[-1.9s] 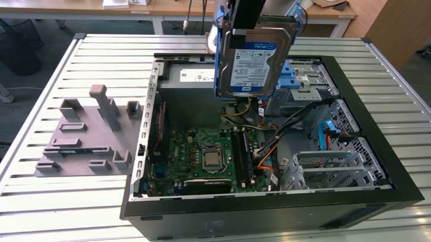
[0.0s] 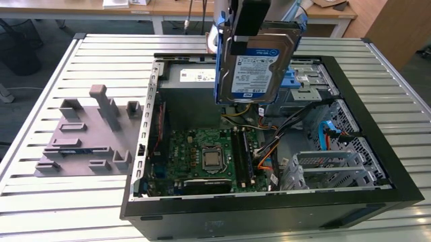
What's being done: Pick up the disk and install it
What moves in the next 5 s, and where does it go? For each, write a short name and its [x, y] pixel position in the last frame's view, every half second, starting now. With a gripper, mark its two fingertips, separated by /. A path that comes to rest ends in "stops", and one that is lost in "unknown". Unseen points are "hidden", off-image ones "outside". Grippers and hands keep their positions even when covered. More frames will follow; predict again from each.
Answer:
hard disk in blue caddy: [256, 64] [257, 68] [259, 73] [261, 77] [262, 79] [262, 81] [263, 83] [265, 87] [267, 91] [274, 92] [278, 94]
black Robotiq gripper: [238, 53]/[238, 45] [239, 58]/[238, 50] [240, 63]/[239, 54] [240, 66]/[240, 58] [241, 69]/[241, 60] [242, 71]/[241, 63] [242, 74]/[242, 65] [244, 78]/[243, 69] [245, 82]/[244, 73] [252, 83]/[251, 75] [258, 86]/[256, 77]

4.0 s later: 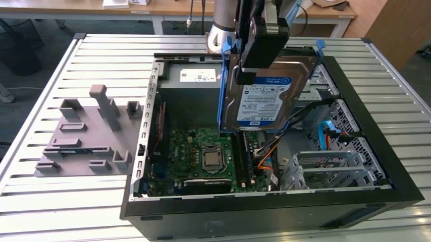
hard disk in blue caddy: [267, 91] [274, 92] [278, 94] [281, 97] [283, 99] [284, 101] [284, 101] [289, 104] [295, 107] [300, 110] [306, 113]
black Robotiq gripper: [245, 82]/[244, 73] [252, 83]/[251, 75] [258, 86]/[256, 77] [260, 89]/[258, 81] [262, 91]/[260, 83] [263, 93]/[261, 84] [263, 94]/[261, 85] [269, 97]/[267, 88] [275, 100]/[272, 91] [280, 103]/[278, 94] [288, 107]/[285, 97]

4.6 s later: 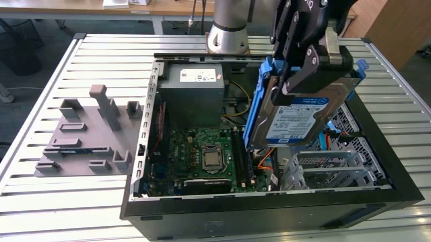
hard disk in blue caddy: [301, 110] [307, 114] [313, 117] [318, 121] [325, 124] [332, 126] [337, 126] [337, 126] [339, 126] [344, 127] [352, 127]
black Robotiq gripper: [281, 104]/[279, 94] [289, 107]/[286, 98] [297, 111]/[293, 102] [304, 115]/[300, 105] [312, 119]/[307, 109] [320, 121]/[315, 111] [326, 122]/[321, 112] [326, 122]/[321, 112] [329, 122]/[324, 112] [335, 122]/[330, 112] [343, 123]/[337, 113]

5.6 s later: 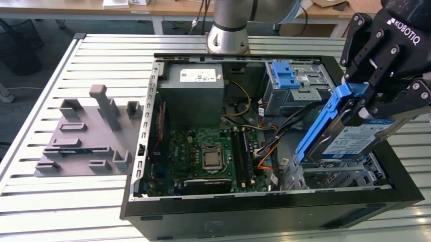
hard disk in blue caddy: [359, 128] [361, 130] [362, 131] [361, 132] [361, 134] stops
black Robotiq gripper: [352, 124]/[346, 114] [353, 125]/[348, 115] [354, 126]/[349, 116] [354, 128]/[349, 118] [354, 129]/[349, 119] stops

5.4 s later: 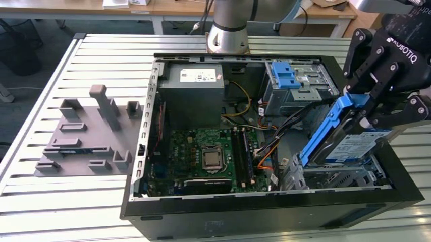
hard disk in blue caddy: [360, 136] [359, 136] [359, 136] [359, 136] [358, 136] [358, 137] [357, 139] [355, 140] [353, 142] [352, 144] [350, 146]
black Robotiq gripper: [354, 132]/[348, 122] [354, 132]/[348, 121] [354, 131]/[348, 121] [354, 131]/[348, 121] [353, 132]/[348, 121] [352, 133]/[347, 123] [351, 134]/[346, 124] [350, 136]/[344, 126] [348, 138]/[342, 128] [346, 140]/[341, 130] [344, 142]/[339, 132]

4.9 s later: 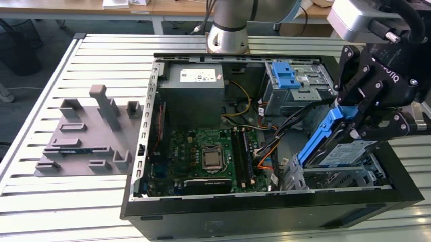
hard disk in blue caddy: [350, 145] [348, 147] [346, 149] [344, 151] [343, 153] [341, 155] [339, 157] [337, 158] [336, 159] stops
black Robotiq gripper: [344, 141]/[339, 132] [342, 144]/[337, 134] [339, 146]/[335, 137] [338, 149]/[333, 139] [336, 151]/[331, 141] [334, 153]/[329, 144] [332, 155]/[327, 146] [330, 157]/[326, 148] [329, 158]/[325, 149] [328, 159]/[324, 150] [327, 161]/[323, 152]

